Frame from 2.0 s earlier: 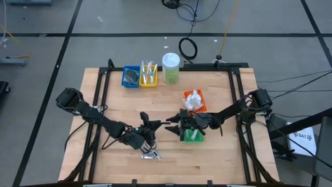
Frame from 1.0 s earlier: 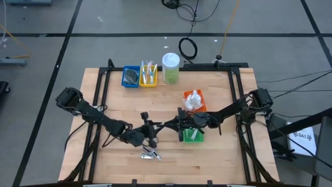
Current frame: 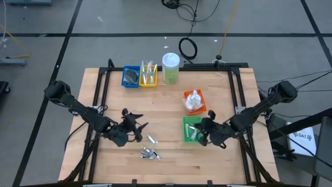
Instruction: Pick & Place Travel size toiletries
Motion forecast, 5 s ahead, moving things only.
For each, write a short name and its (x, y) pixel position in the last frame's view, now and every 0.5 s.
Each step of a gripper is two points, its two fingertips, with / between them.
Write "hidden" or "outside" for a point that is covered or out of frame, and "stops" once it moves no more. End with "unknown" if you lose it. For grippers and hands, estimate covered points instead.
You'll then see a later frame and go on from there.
silver toiletry tube: (152, 140) (152, 140) (152, 140) (153, 139) (159, 135) (159, 134) (159, 133) (160, 135) stops
robot's left gripper: (145, 115)/(149, 123) (147, 118)/(151, 124) (148, 126)/(149, 134) (153, 132)/(153, 140) (153, 134)/(153, 142) (157, 137)/(158, 143) (158, 133)/(161, 140) (158, 133)/(161, 140) (155, 130)/(157, 138) (157, 131)/(158, 138) (157, 134)/(157, 136)

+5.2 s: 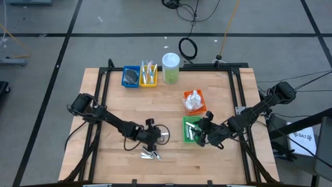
silver toiletry tube: (162, 135) (167, 131) (171, 127) stops
robot's left gripper: (158, 134)/(158, 135) (167, 128)/(167, 130) (171, 123)/(171, 124) (172, 124)/(172, 125) (171, 124)/(171, 125) (170, 125)/(170, 127) (170, 125)/(170, 126) (170, 124)/(170, 126) (169, 123)/(169, 124) (169, 124)/(169, 125) (172, 127)/(172, 128)
robot's right gripper: (190, 129)/(192, 124) (184, 125)/(186, 120) (177, 130)/(177, 126) (170, 132)/(170, 127) (170, 131)/(170, 126) (170, 129)/(169, 124) (170, 130)/(170, 127) stops

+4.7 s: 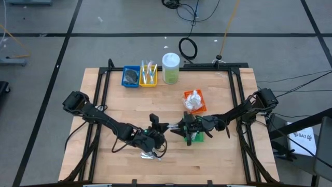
silver toiletry tube: (172, 126) (175, 128) (177, 131) (178, 135) (176, 133) (178, 132) (181, 129) (181, 129) (185, 132) (192, 131) (192, 130)
robot's left gripper: (169, 125)/(169, 126) (175, 129)/(175, 131) (176, 132)/(176, 133) (177, 135)/(177, 136) (175, 133)/(175, 135) (177, 131)/(177, 133) (179, 129)/(179, 130) (179, 128)/(179, 131) (165, 119)/(169, 130) (151, 117)/(156, 128) (154, 121)/(157, 132)
robot's right gripper: (170, 130)/(170, 127) (172, 132)/(171, 128) (175, 134)/(175, 129) (180, 133)/(179, 128) (183, 136)/(181, 124) (183, 137)/(181, 126) (181, 136)/(179, 126) (178, 130)/(178, 128) (182, 132)/(182, 130) (190, 134)/(190, 131) (188, 133)/(190, 122)

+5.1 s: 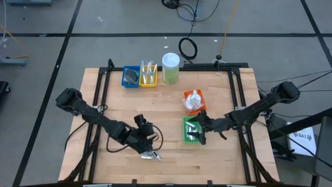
silver toiletry tube: (147, 151) (147, 151) (149, 150) (151, 149) (153, 149) (159, 141) (166, 134) (169, 131) (170, 132) (185, 132) (188, 131)
silver toiletry tube: (147, 157) (147, 157) (149, 155) (151, 154) stops
white-capped toiletry tube: (156, 155) (156, 155) (159, 154) (161, 152) (163, 151) stops
robot's left gripper: (154, 123)/(157, 134) (146, 139)/(147, 150) (148, 142)/(148, 152) (149, 144)/(149, 147) (159, 140)/(159, 140) (170, 131)/(170, 132) (171, 131)/(171, 132) (171, 131)/(171, 132) (170, 130)/(171, 134) (165, 134)/(165, 146) (157, 134)/(158, 143)
robot's right gripper: (187, 133)/(188, 121) (187, 136)/(186, 124) (187, 136)/(186, 124) (187, 136)/(186, 124) (182, 138)/(180, 125) (176, 137)/(175, 124) (171, 137)/(170, 126) (171, 133)/(170, 129) (171, 132)/(171, 130) (183, 133)/(183, 132) (192, 136)/(192, 133)

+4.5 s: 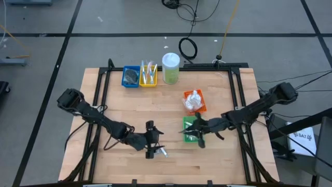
silver toiletry tube: (185, 132) (188, 131) (192, 130) stops
silver toiletry tube: (153, 153) (153, 153) (153, 153) (153, 153) hidden (154, 151) (160, 135) (165, 126) (166, 126) (168, 125) (171, 127)
robot's left gripper: (165, 134)/(165, 146) (157, 134)/(158, 143) (157, 134)/(158, 143) (156, 146)/(156, 155) (155, 148)/(155, 156) (155, 151)/(155, 152) (164, 131)/(164, 132) (167, 122)/(167, 123) (170, 123)/(170, 124) (170, 122)/(170, 124) (169, 130)/(170, 133)
robot's right gripper: (183, 133)/(183, 132) (192, 136)/(192, 133) (190, 133)/(192, 126) (188, 133)/(189, 124) (188, 133)/(189, 125) (187, 133)/(188, 125) (176, 133)/(176, 125) (169, 128)/(169, 122) (167, 126)/(168, 120) (167, 125)/(167, 124) (168, 126)/(168, 125)

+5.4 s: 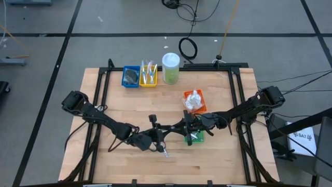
silver toiletry tube: (172, 128) (175, 127) (187, 130) (196, 132) stops
white-capped toiletry tube: (164, 151) (164, 151) (164, 151) (164, 151) hidden hidden (165, 147) (167, 145) (169, 136) (172, 127) (177, 126)
robot's left gripper: (170, 129)/(171, 132) (169, 127)/(171, 140) (160, 125)/(163, 136) (162, 128)/(165, 138) (164, 141)/(161, 151) (166, 146)/(164, 153) (161, 142)/(160, 149) (160, 142)/(159, 148) (163, 139)/(162, 140) (172, 126)/(172, 127) (175, 125)/(175, 126)
robot's right gripper: (170, 127)/(170, 126) (176, 128)/(176, 126) (200, 132)/(201, 130) (196, 136)/(197, 129) (196, 140)/(195, 133) (196, 140)/(195, 133) (196, 140)/(195, 133) (196, 140)/(195, 133) (193, 137)/(193, 130) (187, 131)/(187, 125) (178, 130)/(178, 124)

